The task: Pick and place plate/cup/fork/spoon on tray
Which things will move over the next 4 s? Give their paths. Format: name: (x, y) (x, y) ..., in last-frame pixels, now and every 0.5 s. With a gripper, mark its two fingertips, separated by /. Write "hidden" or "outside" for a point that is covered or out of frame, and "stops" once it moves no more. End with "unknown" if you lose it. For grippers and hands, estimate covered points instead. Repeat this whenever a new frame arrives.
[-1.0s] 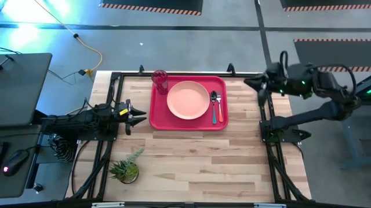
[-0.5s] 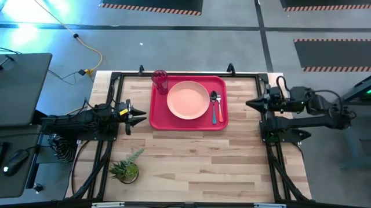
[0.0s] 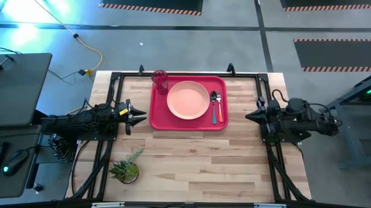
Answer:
robot's right gripper: (246, 116)/(245, 116) (239, 121)/(239, 120) (234, 123)/(234, 122) stops

